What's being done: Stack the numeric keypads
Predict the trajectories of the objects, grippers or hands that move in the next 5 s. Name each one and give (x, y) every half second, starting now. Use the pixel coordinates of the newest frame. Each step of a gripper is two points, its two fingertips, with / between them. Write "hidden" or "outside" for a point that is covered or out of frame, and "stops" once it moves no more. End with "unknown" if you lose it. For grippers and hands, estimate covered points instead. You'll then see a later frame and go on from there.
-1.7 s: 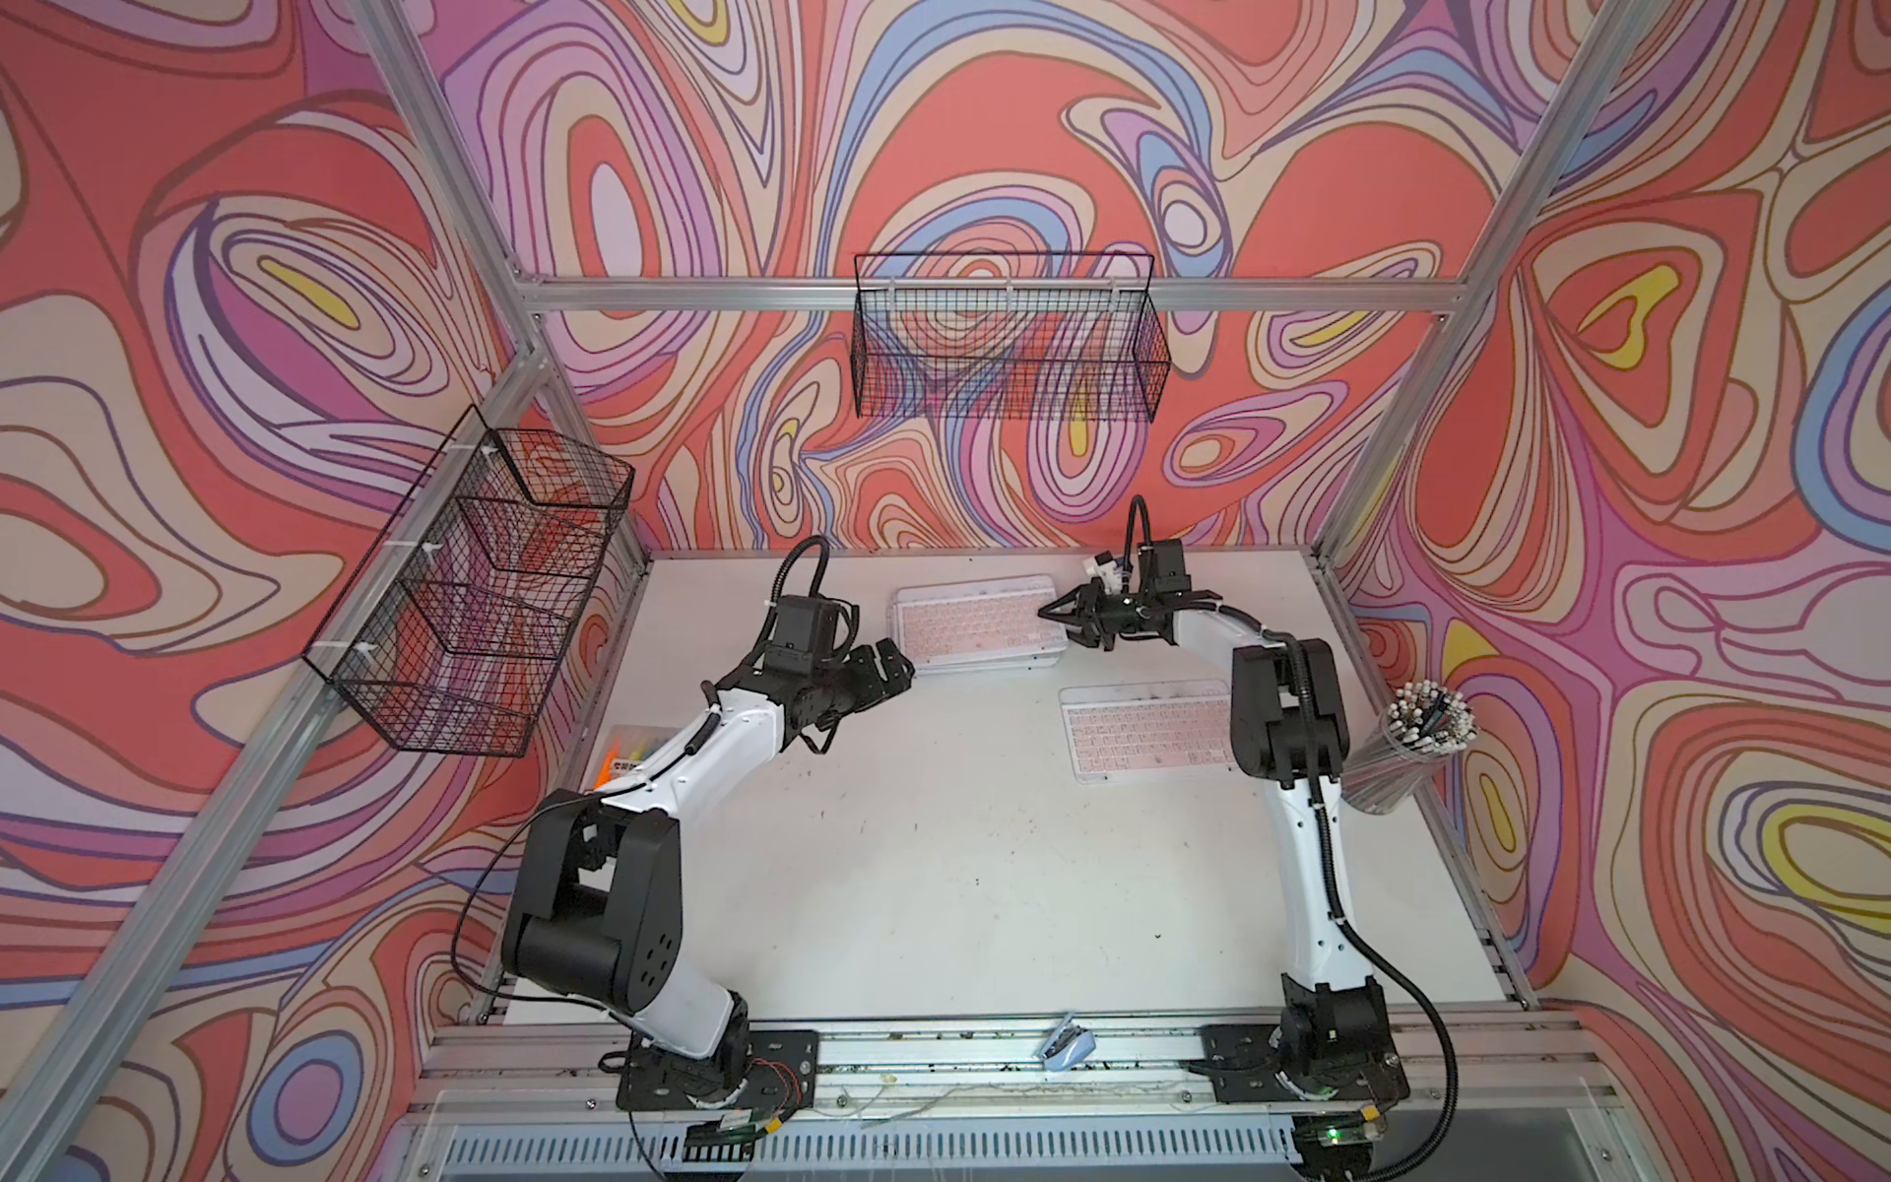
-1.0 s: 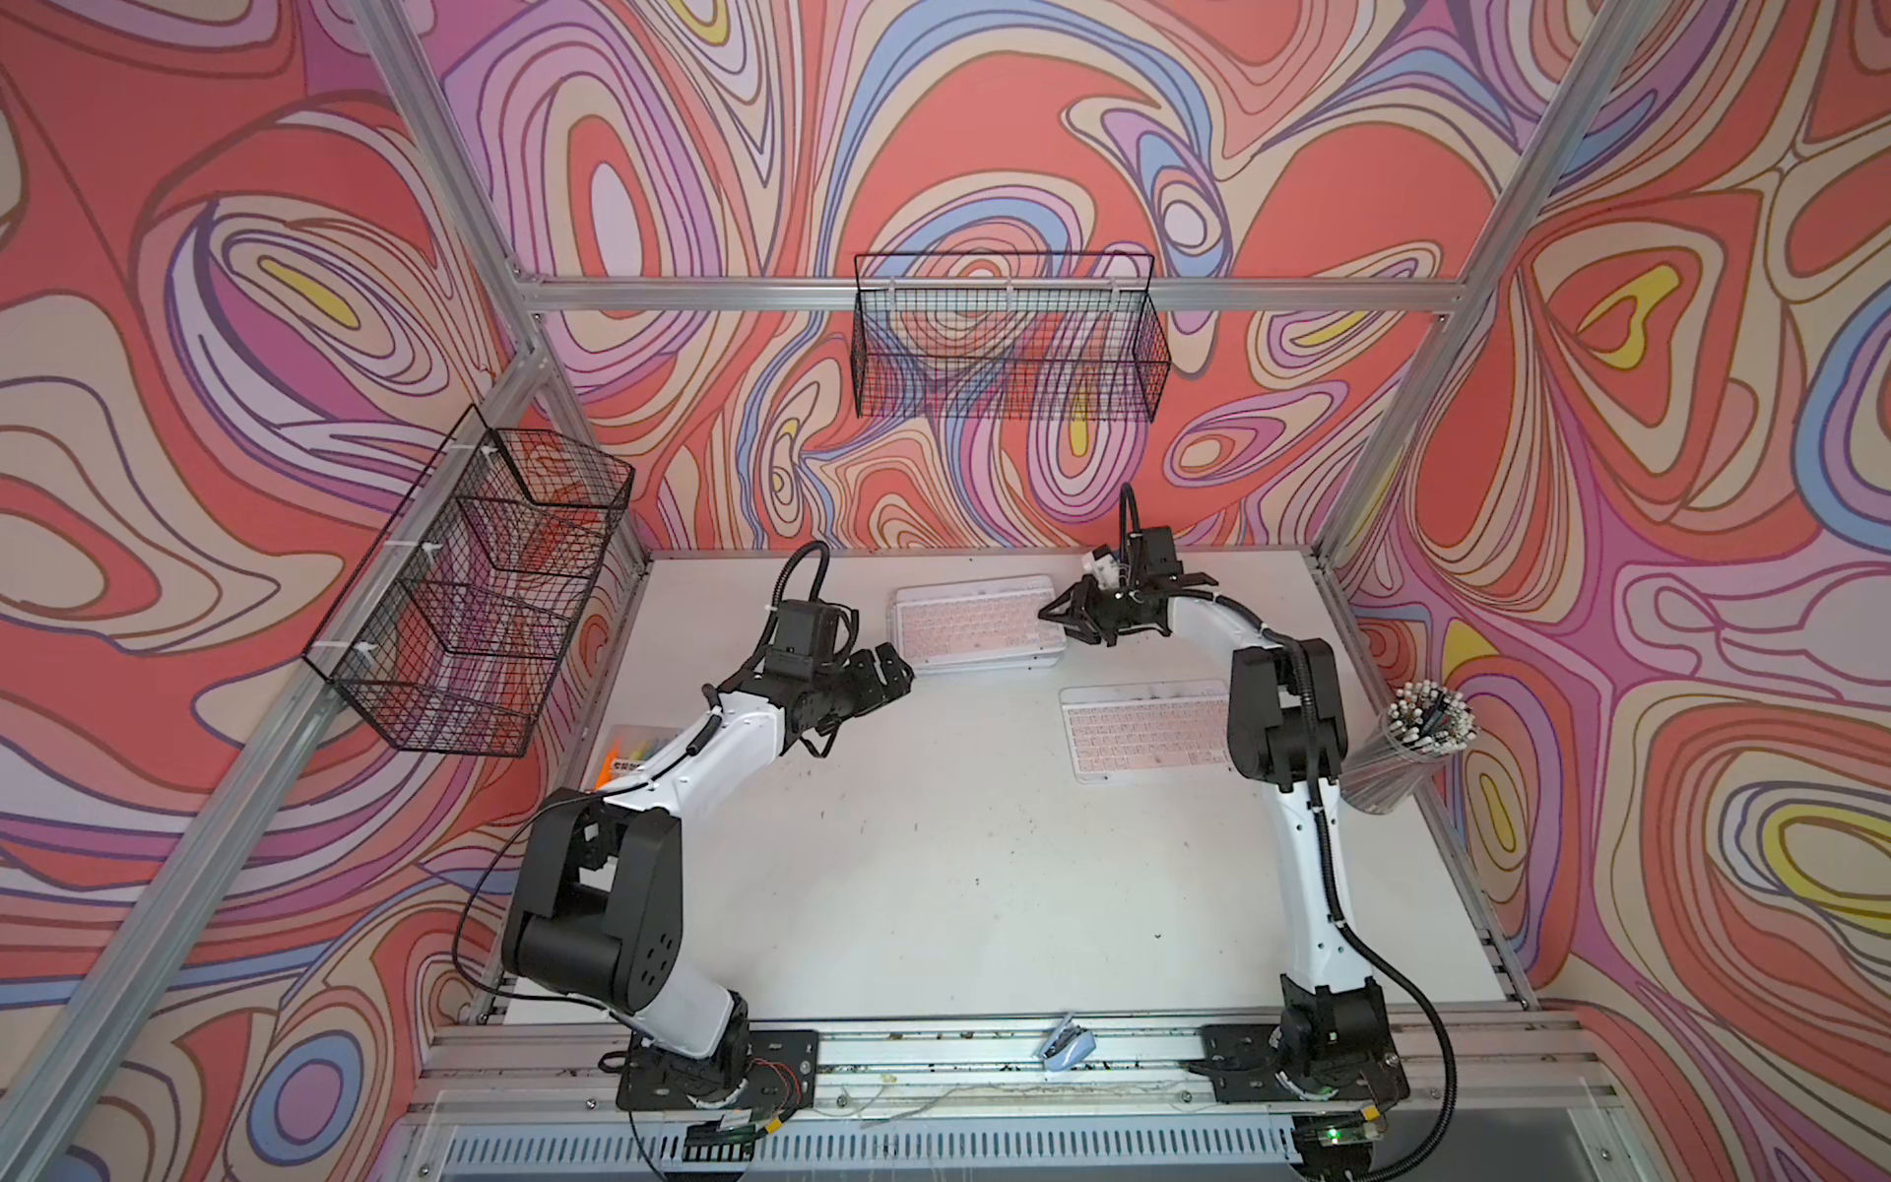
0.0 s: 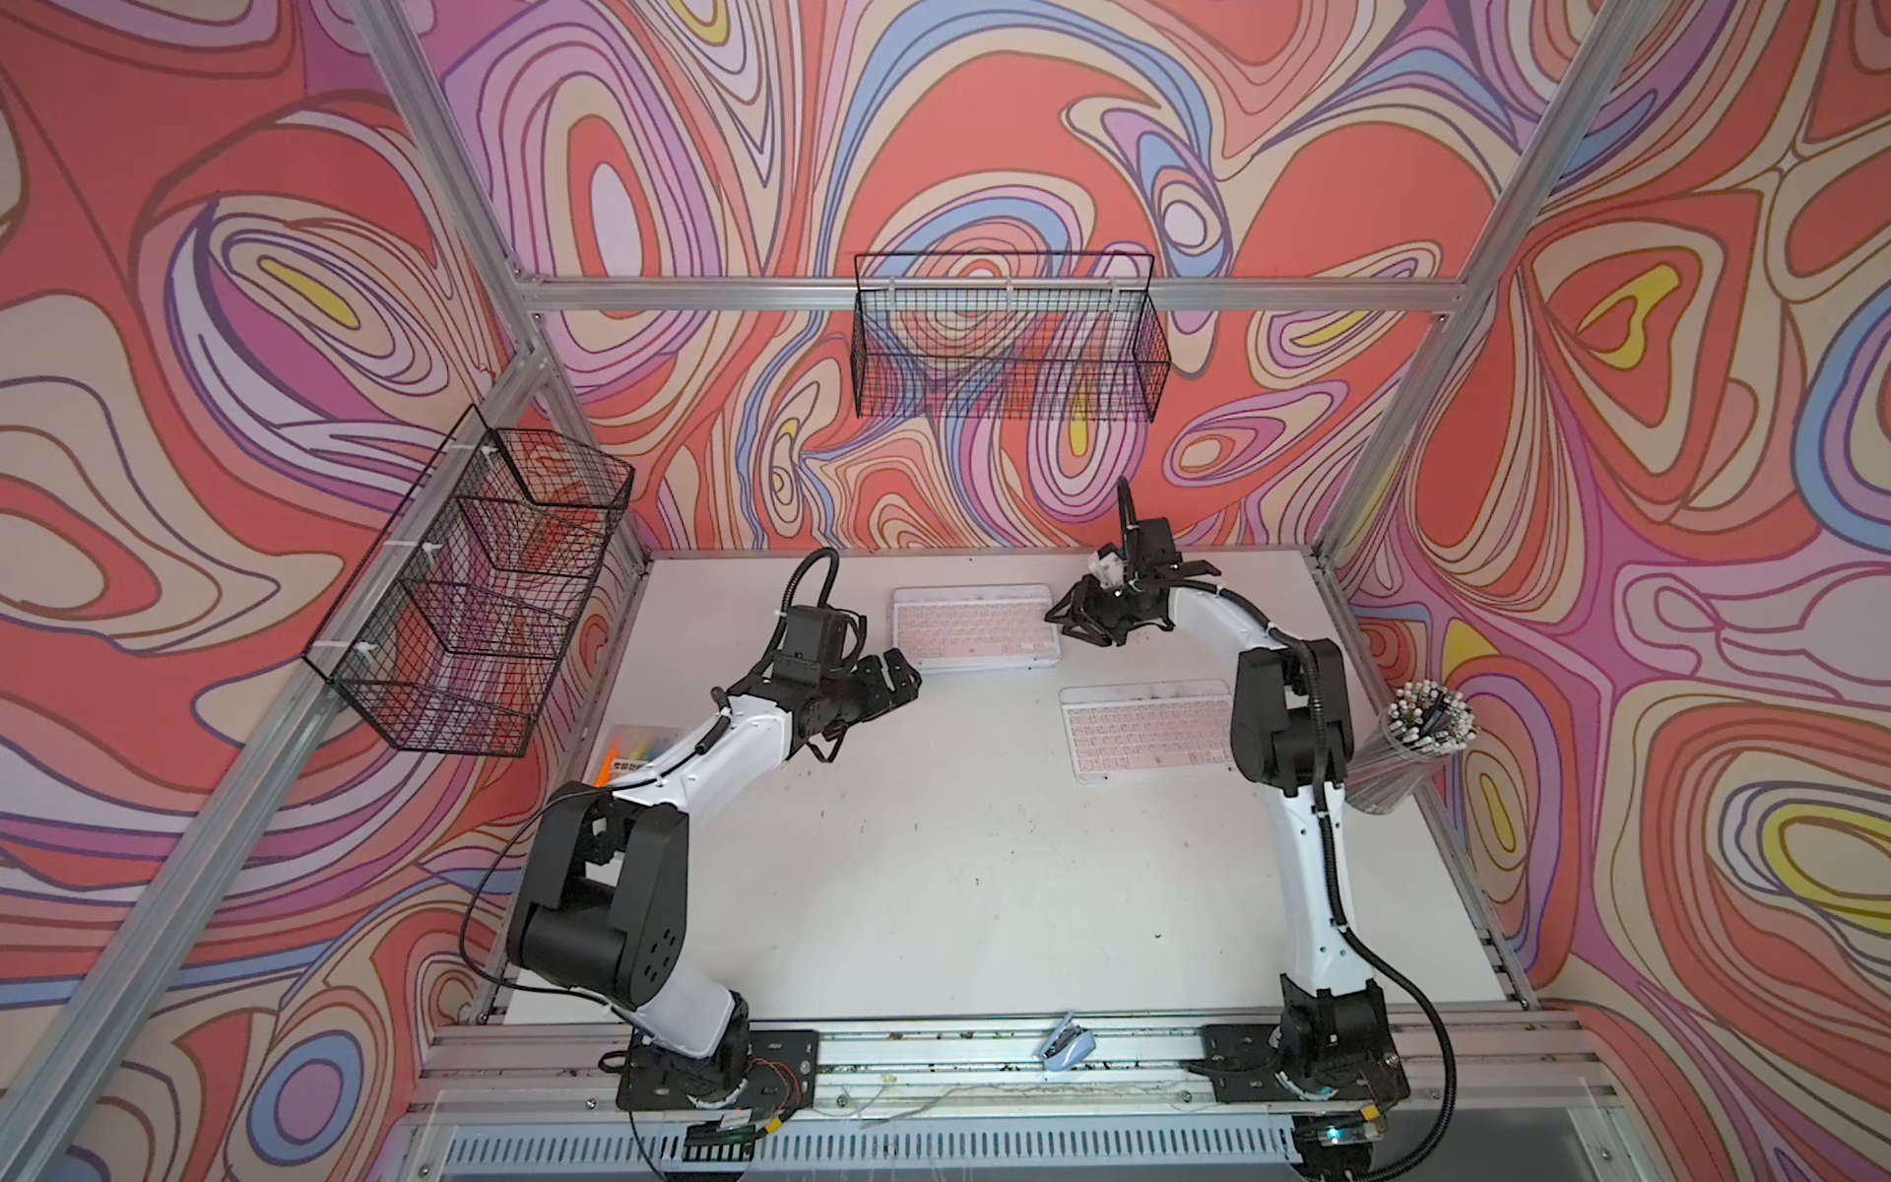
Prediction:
pink and white keyboard: (1155, 730) (1155, 730) (1155, 730) (1155, 730) (1155, 730) (1146, 730) (1076, 733) (1005, 735) stops
robot's left gripper: (865, 706)/(920, 679) (873, 717)/(930, 692) (880, 727)/(940, 708) (882, 735)/(943, 718) (883, 747)/(943, 731) (886, 746)/(946, 731) (883, 752)/(943, 738) (881, 751)/(941, 738) (873, 748)/(935, 735) (871, 730)/(935, 719) (886, 727)/(951, 720)
robot's right gripper: (1048, 617)/(1063, 629) (1121, 631)/(1141, 644) (1187, 645)/(1225, 668) (1218, 676)/(1263, 704) (1213, 711)/(1256, 739) (1202, 705)/(1245, 730) (1126, 707)/(1166, 724) (1049, 725)/(1089, 735) (1056, 714)/(1098, 723) (1065, 715)/(1120, 726) (1072, 696)/(1125, 709)

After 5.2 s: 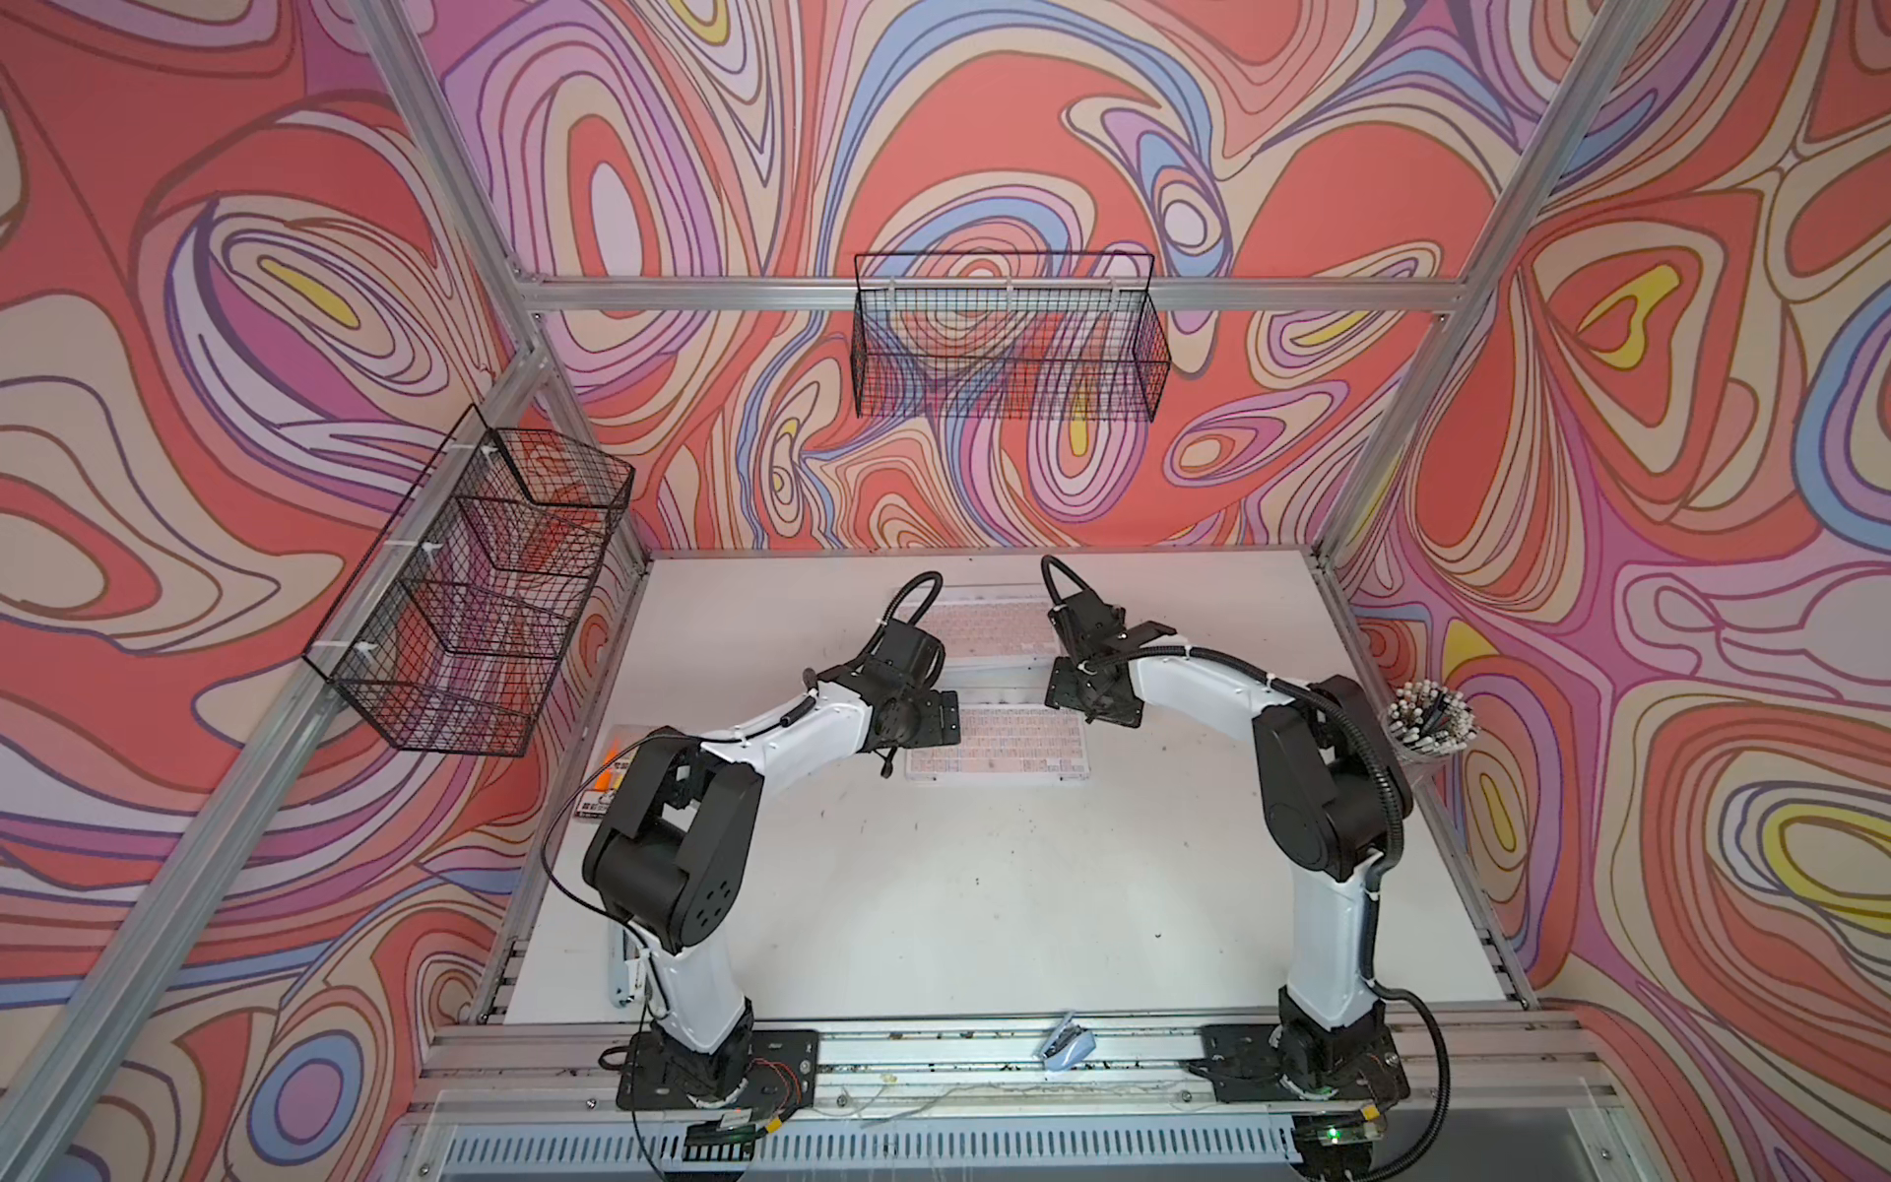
robot's left gripper: (885, 729)/(951, 723) (888, 729)/(954, 725) (894, 737)/(958, 732) (904, 741)/(967, 733) (904, 749)/(962, 737) (895, 748)/(930, 729) (890, 754)/(916, 736) (888, 754)/(904, 738) (907, 763)/(917, 745) (901, 766)/(913, 752) (905, 750)/(906, 749)
robot's right gripper: (1062, 696)/(1115, 708) (1043, 715)/(1096, 727) (1040, 715)/(1093, 728) (1030, 717)/(1081, 729) (1036, 713)/(1076, 729) (1046, 718)/(1069, 739) (1043, 715)/(1064, 736) (1044, 714)/(1062, 735) (1036, 717)/(1053, 738) stops

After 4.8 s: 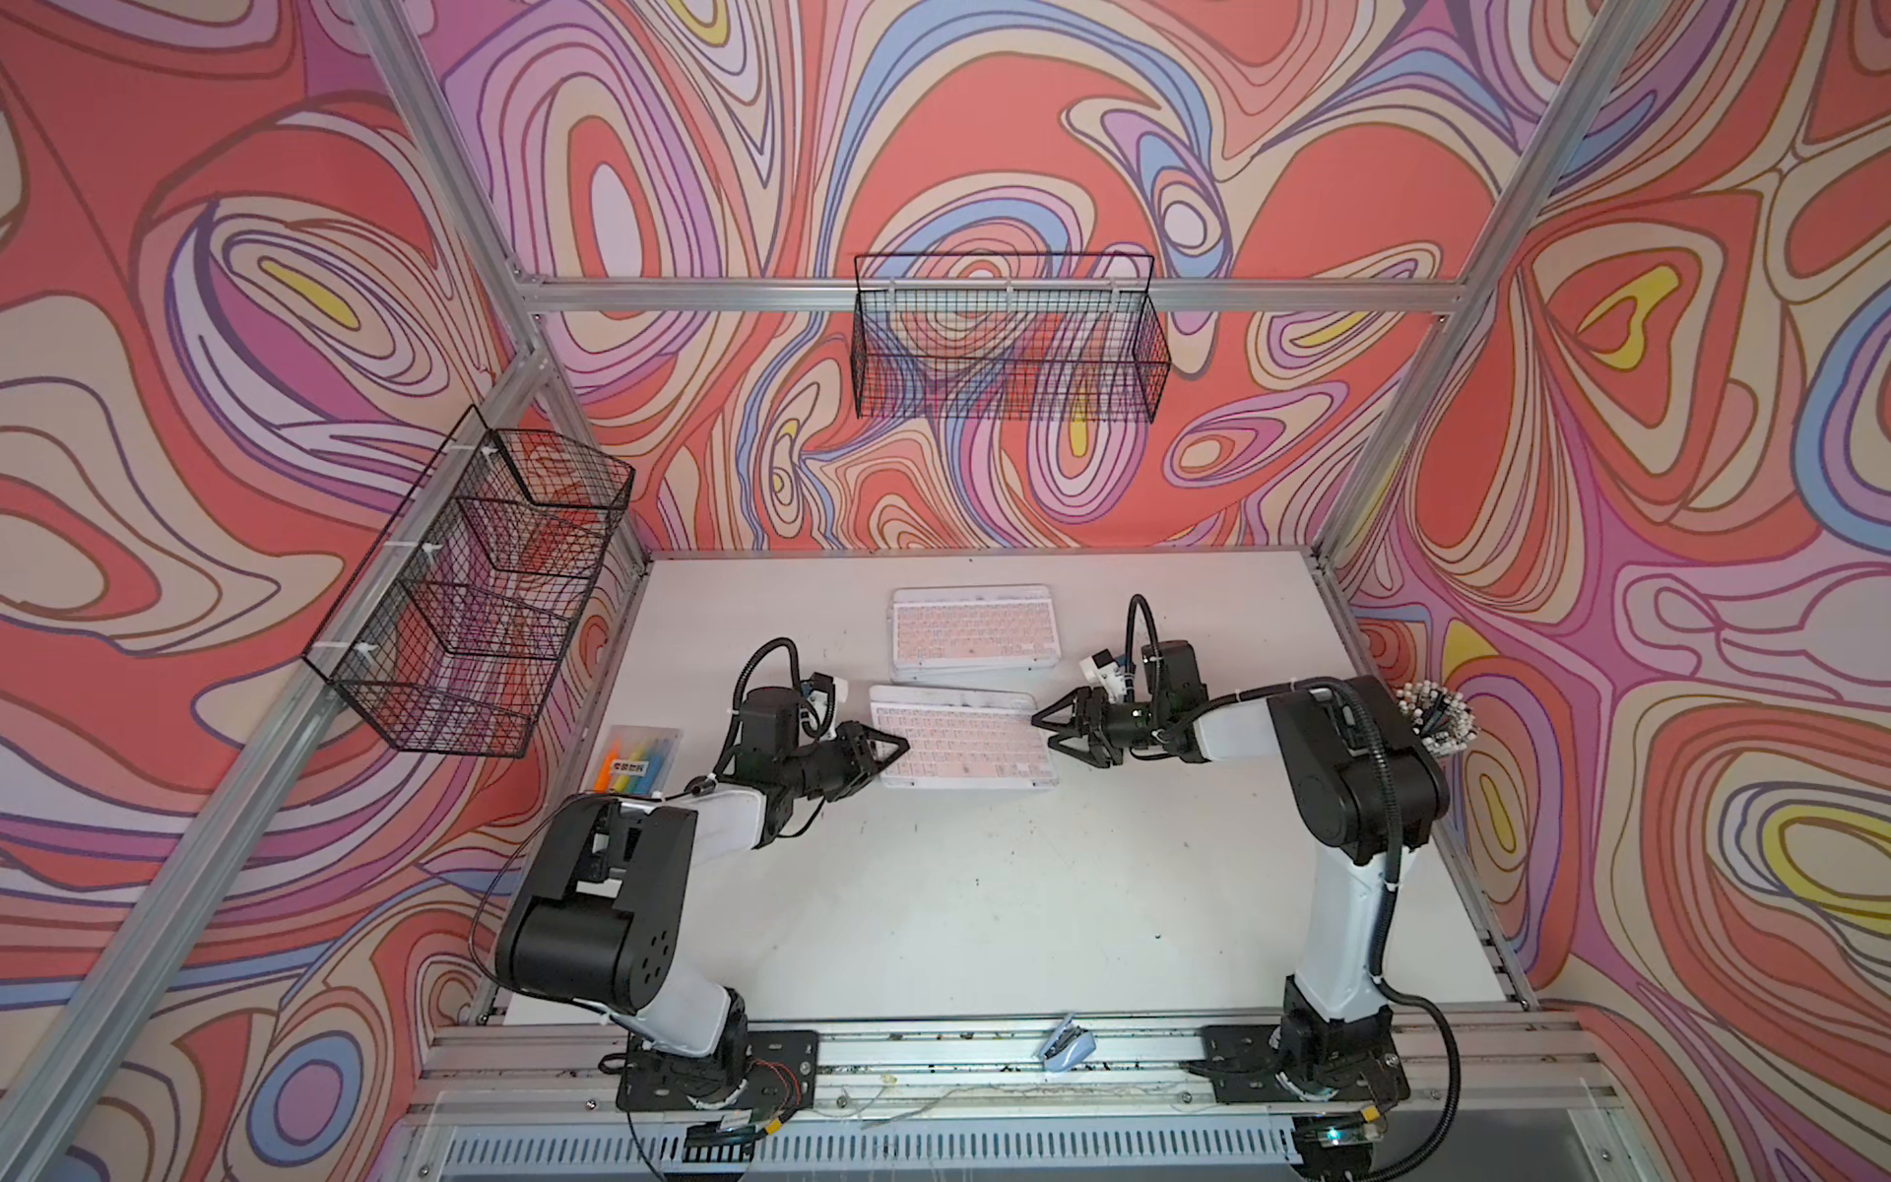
pink and white keyboard: (960, 736) (965, 726) (978, 709) (980, 709) (983, 707) (978, 692) (971, 629) stops
robot's left gripper: (902, 751)/(908, 745) (907, 743)/(909, 741) (915, 726)/(916, 724) (917, 732)/(918, 730) (917, 731)/(918, 730) (902, 748)/(918, 711) (828, 747)/(874, 711) (822, 767)/(871, 734) stops
robot's right gripper: (1032, 721)/(1048, 742) (1038, 719)/(1055, 741) (1052, 701)/(1065, 718) (1055, 685)/(1060, 703) (1055, 686)/(1057, 695) (1051, 682)/(1051, 682) (1043, 594)/(1043, 595) (1027, 584)/(1027, 584) (1036, 589)/(1036, 589) (1038, 593)/(1038, 594) (1037, 607)/(1037, 608)

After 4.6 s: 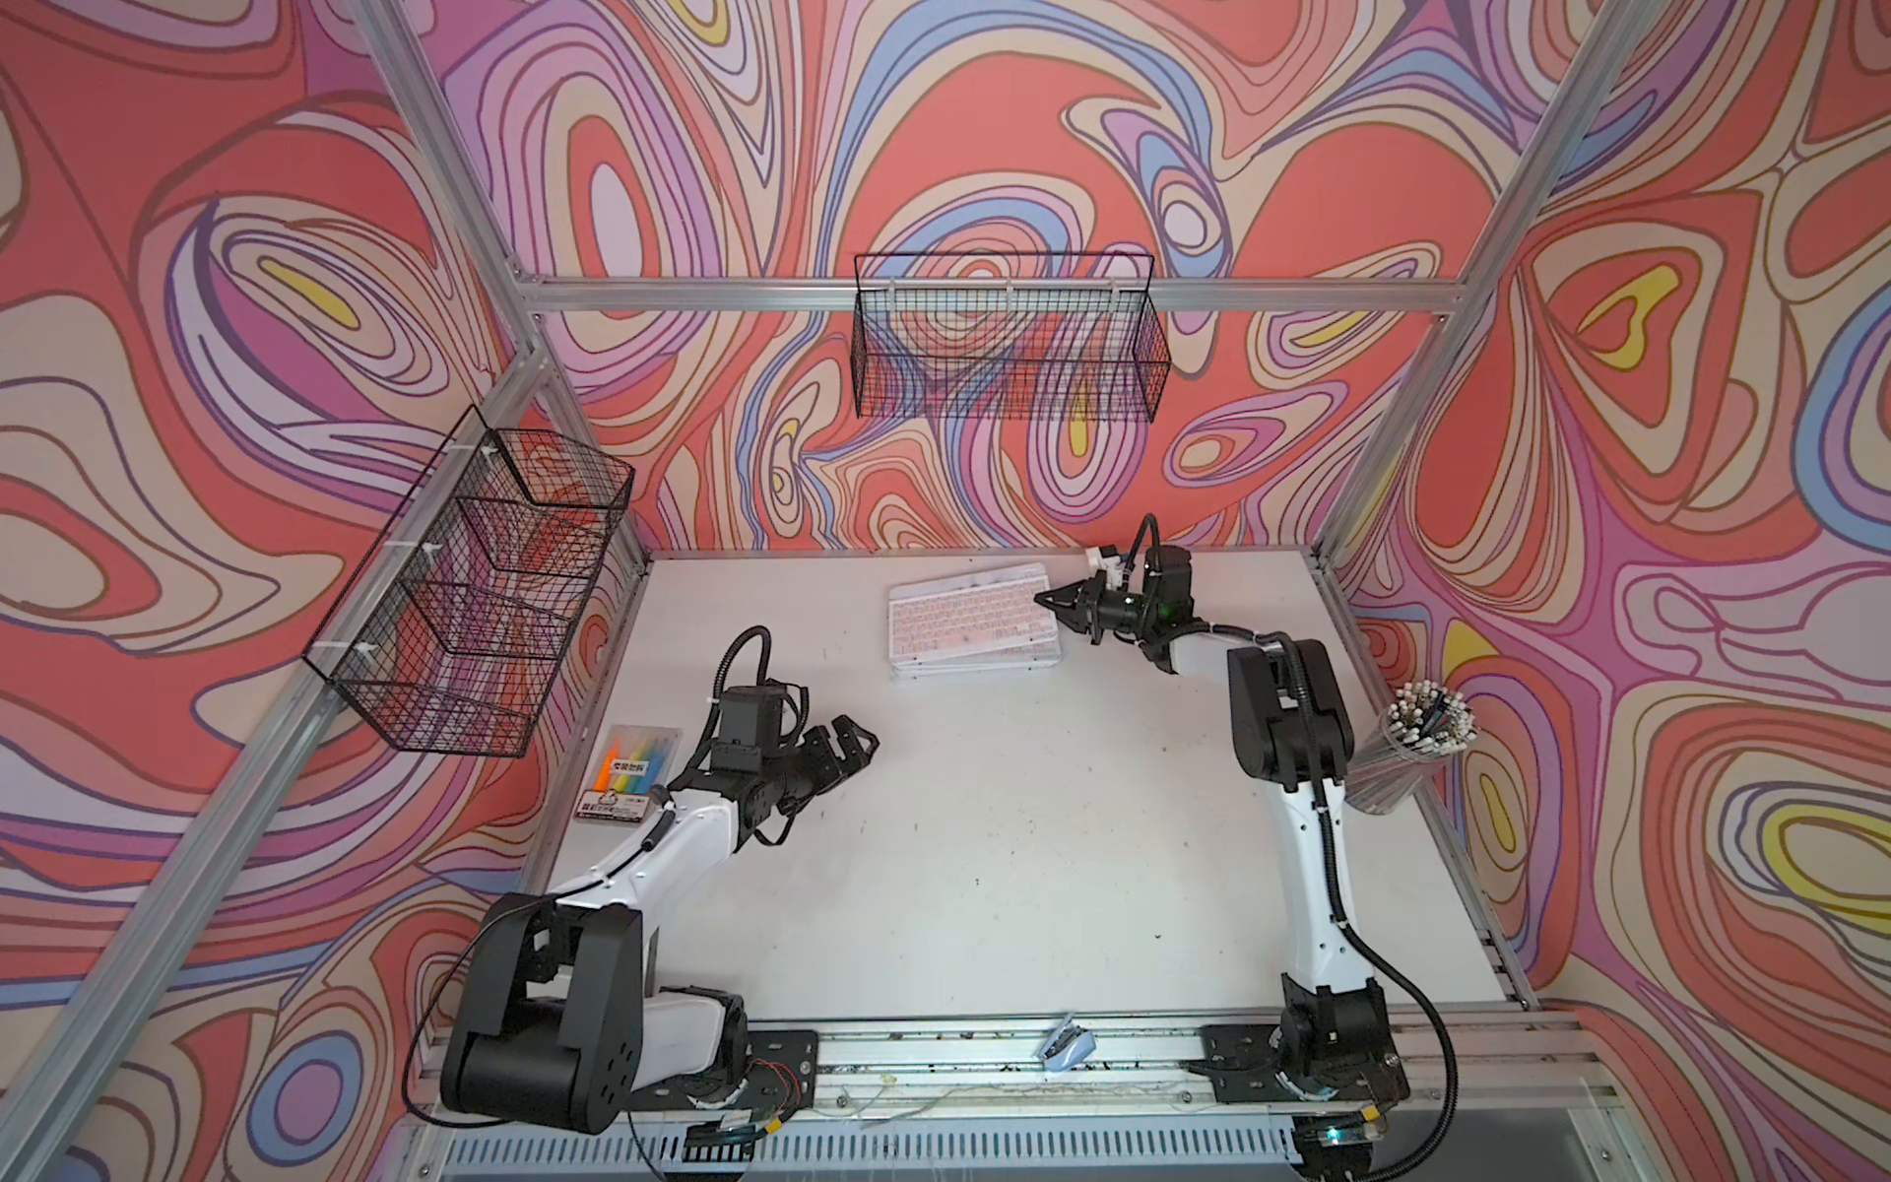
robot's left gripper: (826, 775)/(876, 741) (827, 775)/(876, 740) (829, 776)/(878, 742) (834, 773)/(883, 740) (837, 772)/(887, 740) (844, 772)/(896, 741) (843, 772)/(896, 741) (842, 772)/(895, 741) (843, 770)/(895, 740) (806, 749)/(875, 725) (770, 755)/(845, 746)
robot's right gripper: (1038, 597)/(1038, 597) (1038, 608)/(1038, 609) (1039, 610)/(1039, 611) (1040, 612)/(1041, 614) (1040, 604)/(1045, 617) (1049, 601)/(1059, 615) (1067, 616)/(1067, 617) (1062, 617)/(1063, 617) (1062, 621)/(1062, 621) (1122, 638)/(1123, 639) (1122, 657)/(1167, 669)

